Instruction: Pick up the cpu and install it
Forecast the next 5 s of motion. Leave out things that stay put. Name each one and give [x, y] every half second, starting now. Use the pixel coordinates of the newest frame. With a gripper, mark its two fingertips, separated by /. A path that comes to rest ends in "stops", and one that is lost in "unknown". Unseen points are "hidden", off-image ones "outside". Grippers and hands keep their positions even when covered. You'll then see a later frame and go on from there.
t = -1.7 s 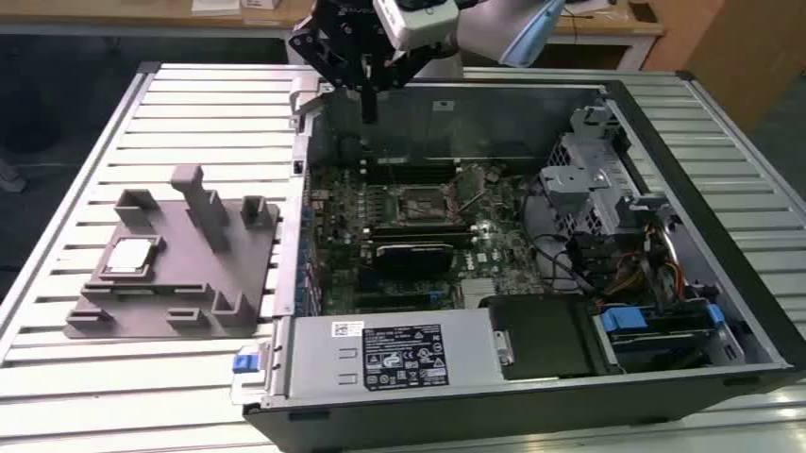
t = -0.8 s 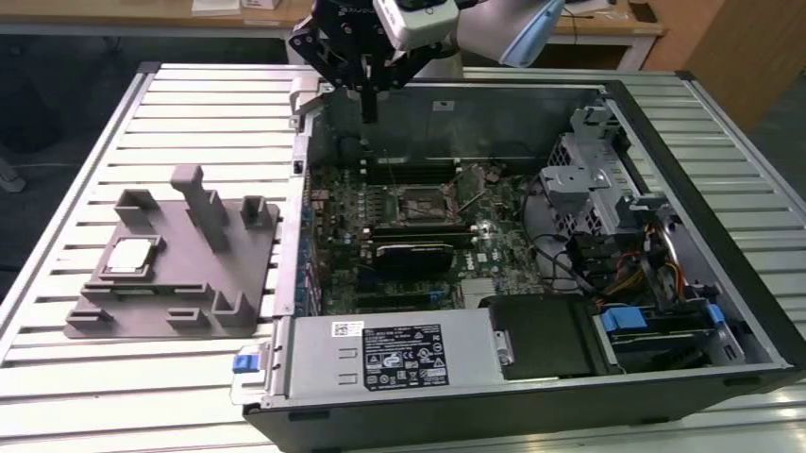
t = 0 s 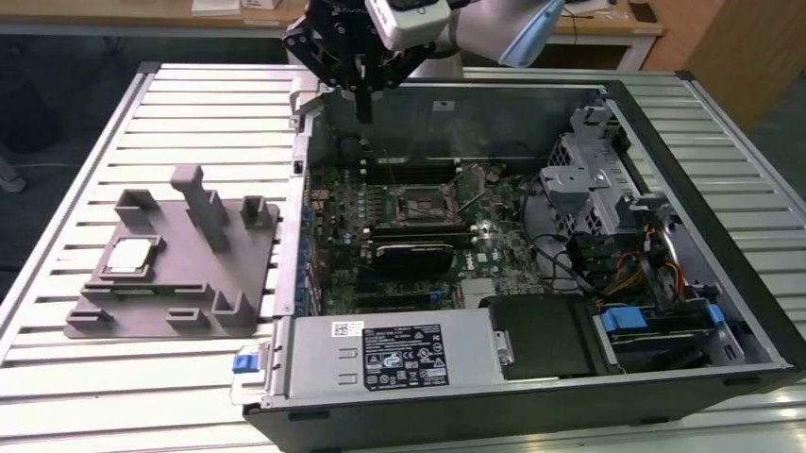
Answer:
gripper: [366, 125]/[366, 125] [358, 125]/[358, 125] [349, 125]/[348, 125] [338, 125]/[337, 125] [327, 126]/[327, 125] [318, 126]/[317, 125] [307, 126]/[307, 126] [298, 126]/[297, 126] [289, 126]/[288, 126] [281, 126]/[280, 126] [271, 126]/[271, 126]

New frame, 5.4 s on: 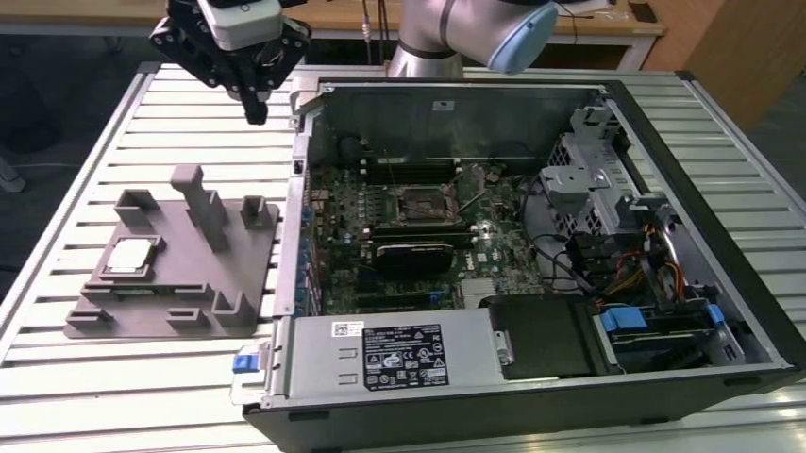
gripper: [263, 126]/[263, 126] [253, 126]/[253, 126] [244, 126]/[244, 126] [237, 126]/[236, 126] [230, 127]/[229, 127] [222, 127]/[221, 127] [214, 127]/[213, 127] [205, 127]/[204, 127] [195, 127]/[194, 127] [185, 128]/[184, 127] [173, 128]/[173, 128]

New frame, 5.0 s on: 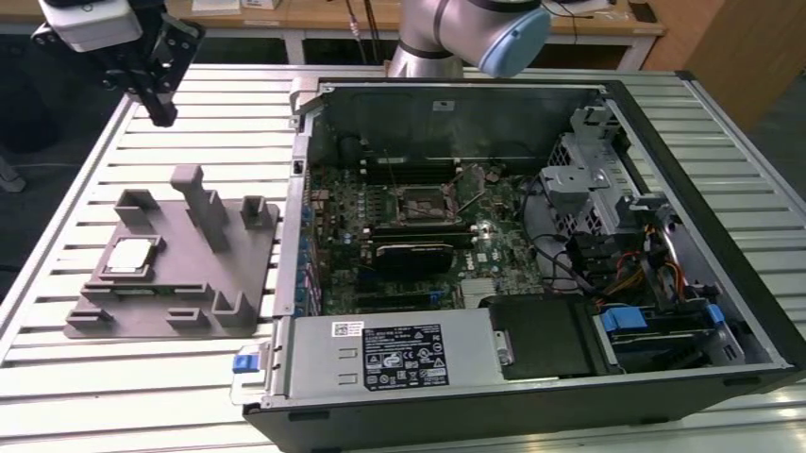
gripper: [173, 128]/[173, 128] [163, 128]/[162, 128] [153, 130]/[153, 130] [144, 131]/[144, 131] [136, 132]/[135, 132] [128, 133]/[128, 133] [121, 135]/[121, 135] [117, 139]/[117, 139] [118, 146]/[117, 146] [119, 153]/[119, 153] [121, 160]/[120, 160]

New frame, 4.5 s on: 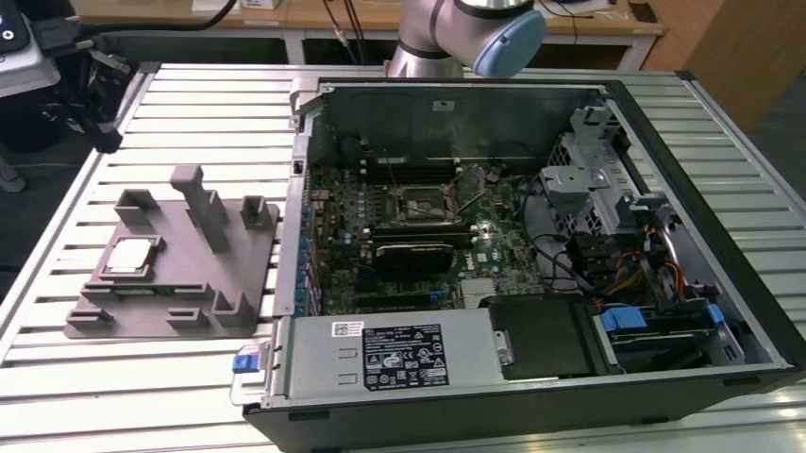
gripper: [119, 153]/[119, 153] [121, 160]/[120, 160] [122, 167]/[122, 166] [123, 173]/[123, 173] [124, 179]/[123, 179] [125, 185]/[124, 185] [124, 191]/[124, 191] [124, 195]/[123, 195] stops

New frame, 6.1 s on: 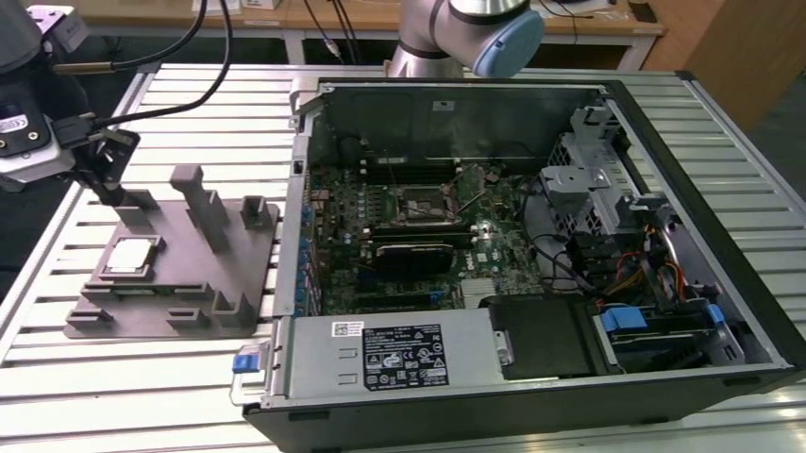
gripper: [122, 204]/[122, 204] [123, 206]/[123, 206] [124, 208]/[123, 208] [125, 210]/[124, 210] [126, 212]/[126, 212] [127, 215]/[127, 215] [128, 217]/[127, 217] [128, 219]/[128, 219] [128, 222]/[127, 222] stops

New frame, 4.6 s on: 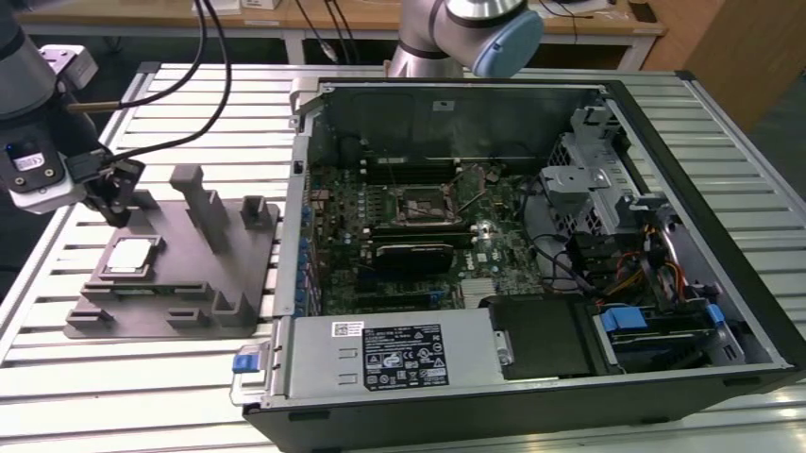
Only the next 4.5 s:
gripper: [127, 225]/[127, 225] [126, 228]/[126, 228] [127, 231]/[126, 231] [127, 233]/[127, 233] [128, 235]/[127, 235] [128, 237]/[128, 237] [129, 239]/[128, 239] [128, 242]/[128, 242] [129, 247]/[129, 247] [131, 251]/[130, 251]

